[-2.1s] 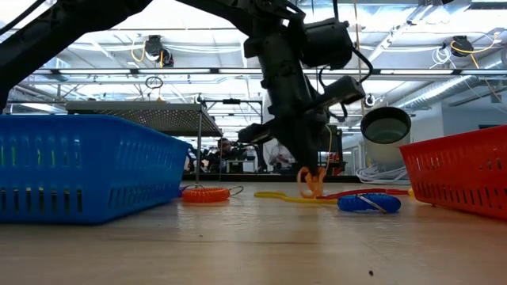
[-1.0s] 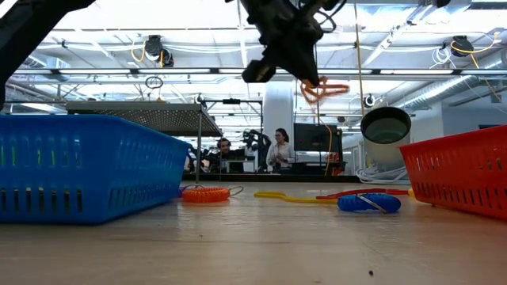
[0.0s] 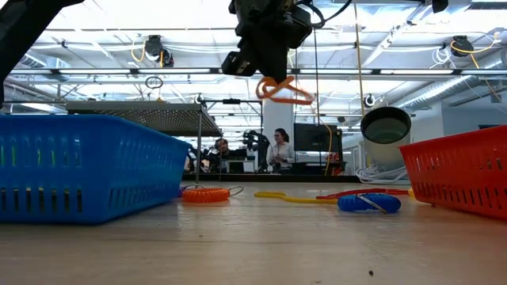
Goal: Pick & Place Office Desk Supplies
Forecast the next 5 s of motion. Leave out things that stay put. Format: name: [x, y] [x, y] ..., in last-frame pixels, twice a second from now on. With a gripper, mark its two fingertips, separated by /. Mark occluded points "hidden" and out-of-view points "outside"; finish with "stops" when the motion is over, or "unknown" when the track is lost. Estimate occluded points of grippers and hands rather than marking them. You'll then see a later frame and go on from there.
orange pipe cleaner loop: [274, 88] [279, 95] [280, 94] [327, 73] [386, 46] [488, 13] [502, 67] hidden [480, 111] [450, 108] hidden
orange pipe cleaner loop: [288, 93] [289, 101] [292, 177] [293, 192] stops
robot's left gripper: [283, 88]/[285, 85] [283, 88]/[284, 87] [283, 86]/[284, 86] [305, 70]/[306, 70] outside outside outside outside [488, 90]/outside [440, 93]/[462, 75] [441, 88]/[460, 75]

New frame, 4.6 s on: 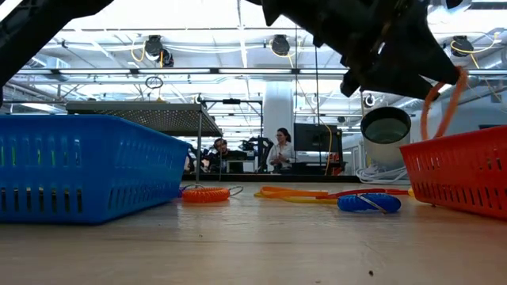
robot's left gripper: [438, 91]/[458, 74] [438, 90]/[455, 80] [437, 88]/[458, 73] [342, 95]/[354, 84] [286, 112]/[295, 99] [286, 133]/[292, 125] [299, 152]/[303, 147] [301, 169]/[304, 169] [310, 169]/[313, 170] [307, 193]/[310, 197] [318, 197]/[323, 202]

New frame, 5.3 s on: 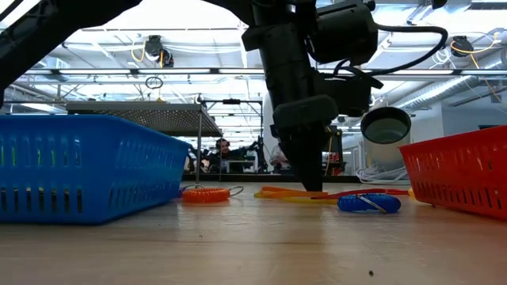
orange pipe cleaner loop: [293, 192] [300, 174] [310, 149] [346, 126] [410, 117] [475, 109] [482, 125] hidden hidden hidden hidden
robot's left gripper: [317, 207]/[318, 208] [299, 202]/[299, 202] [331, 127]/[331, 127] [355, 72]/[355, 72] outside [499, 64]/[499, 64] [500, 102]/outside [458, 141]/[480, 132] [448, 101]/[468, 99] [439, 95]/[463, 79] [446, 30]/outside
robot's right gripper: outside outside outside outside/[383, 2] outside/[398, 2] outside outside outside outside outside outside

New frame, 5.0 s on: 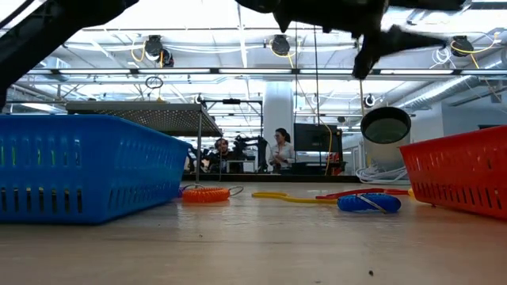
robot's left gripper: [446, 30]/outside outside [277, 3]/outside [178, 6]/outside [125, 39]/[107, 17] [122, 44]/[105, 19] stops
robot's right gripper: outside outside outside outside outside outside outside outside [430, 22]/[421, 30] [456, 98]/[442, 108] [470, 154]/[444, 160]

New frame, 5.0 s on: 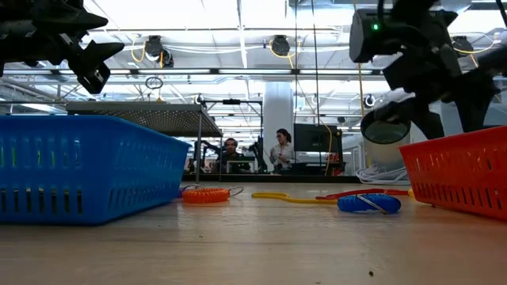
yellow crayon box: hidden hidden hidden hidden hidden hidden hidden hidden hidden [421, 153] [349, 97]
yellow coil keychain: [426, 192] [426, 192] [426, 192] [426, 192] [426, 192] [423, 193] [416, 194] [416, 194] [414, 194] [412, 193] [390, 192]
robot's right gripper: [470, 154]/[444, 160] [461, 171]/[436, 176] [479, 185]/[455, 191] [475, 186]/[453, 191] [460, 186]/[440, 190] [457, 192]/[437, 197] [459, 191]/[458, 191] [470, 185]/[470, 185] [467, 153]/[467, 153] [417, 130]/[417, 130] [358, 73]/[358, 73]

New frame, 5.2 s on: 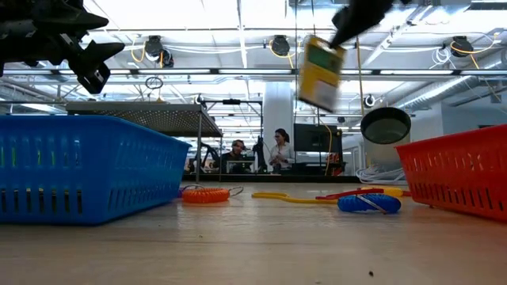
yellow crayon box: [321, 74] [215, 16] [143, 14] [79, 26] [44, 42] [52, 64] [69, 85] [83, 103] [106, 121] [123, 131] hidden
robot's right gripper: [327, 48]/[327, 48] outside outside outside [92, 12]/[92, 12] [97, 14]/[97, 14] [116, 39]/[116, 39] [123, 57]/[123, 57] [138, 85]/[138, 85] [152, 112]/[157, 122] [128, 71]/[133, 86]

